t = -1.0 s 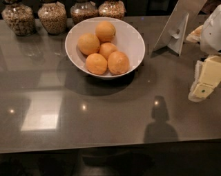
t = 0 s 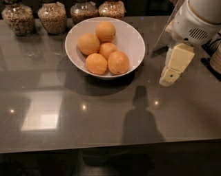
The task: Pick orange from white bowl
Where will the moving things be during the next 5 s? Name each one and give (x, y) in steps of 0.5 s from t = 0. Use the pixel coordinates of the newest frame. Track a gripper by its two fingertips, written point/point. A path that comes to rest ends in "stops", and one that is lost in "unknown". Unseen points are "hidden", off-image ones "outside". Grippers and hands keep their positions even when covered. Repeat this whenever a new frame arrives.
robot gripper: (164, 84)/(166, 30) (152, 76)/(159, 27) (140, 68)/(152, 24) (131, 66)/(143, 27) (123, 64)/(135, 31) (117, 64)/(129, 35) (117, 67)/(128, 42) (114, 70)/(124, 49) (113, 71)/(121, 54) (113, 74)/(120, 57) (113, 73)/(119, 57)

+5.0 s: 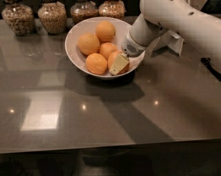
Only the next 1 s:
orange: (118, 63) (118, 57) (118, 50)
robot gripper: (113, 73)/(119, 57) (113, 68)/(120, 51) (113, 63)/(120, 45)

